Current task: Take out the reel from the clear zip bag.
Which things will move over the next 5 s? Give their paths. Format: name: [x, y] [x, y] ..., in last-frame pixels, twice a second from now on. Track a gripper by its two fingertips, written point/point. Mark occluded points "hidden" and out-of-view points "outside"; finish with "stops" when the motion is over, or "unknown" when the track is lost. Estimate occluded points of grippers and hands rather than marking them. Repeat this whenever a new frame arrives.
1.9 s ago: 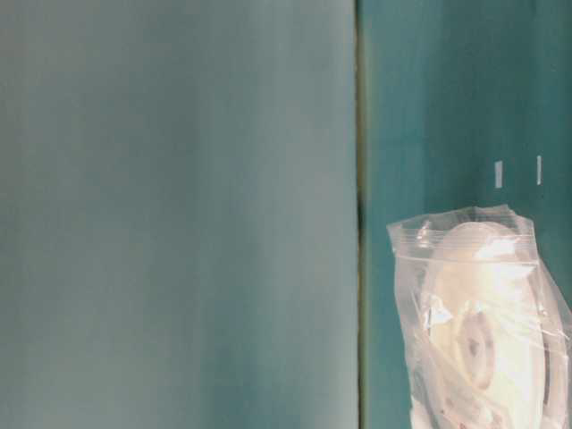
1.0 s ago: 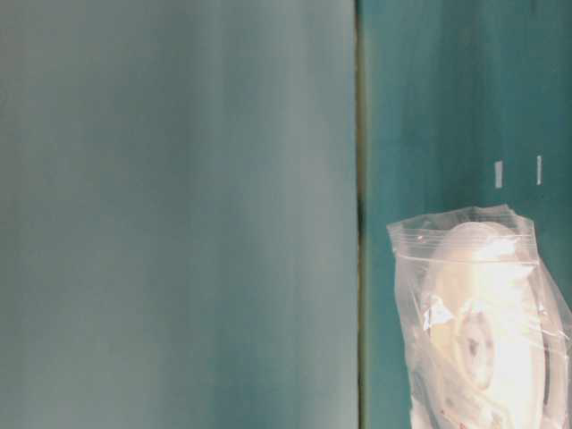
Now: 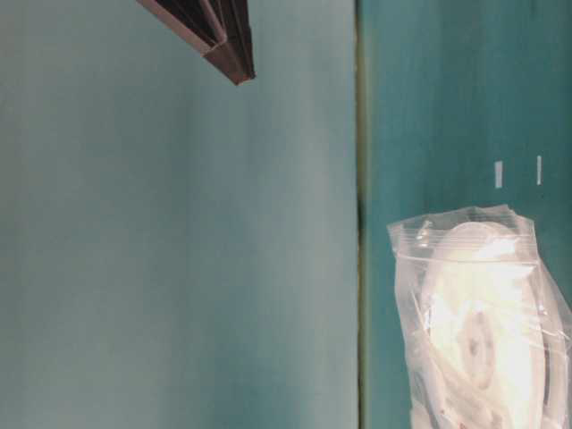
white component reel: [487, 349] [487, 349] [487, 349] [487, 345] [487, 344] [487, 344] [487, 344] [487, 345] [487, 348] [487, 351] [488, 333]
black robot gripper: [241, 83]/[252, 77] [242, 83]/[253, 77] [245, 82]/[256, 75] [266, 79]/[277, 73] [349, 131]/[374, 101] [409, 198]/[444, 151] [430, 239]/[462, 193] [446, 254]/[474, 207] [447, 268]/[476, 222] [445, 274]/[476, 231] [451, 251]/[476, 215]

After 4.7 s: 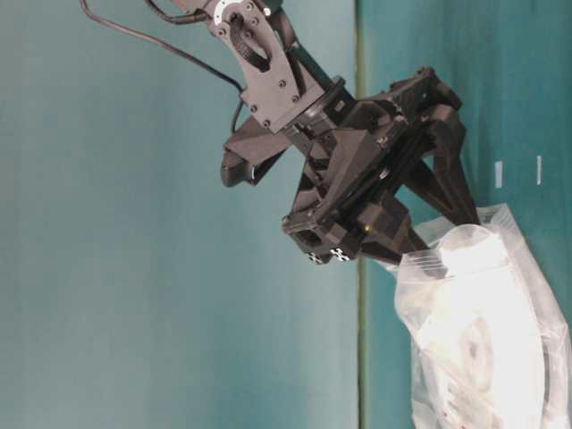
white component reel: [487, 352] [488, 321] [490, 290] [492, 244] [494, 187] [495, 141] [496, 97] [496, 67] [497, 52] [497, 49] [497, 48]
clear zip bag: [485, 340] [488, 338] [492, 336] stops
black robot gripper: [446, 275]/[478, 232] [453, 238]/[474, 205] [461, 200]/[471, 178] [465, 149]/[468, 133] [468, 94]/[471, 76] outside outside outside outside outside outside

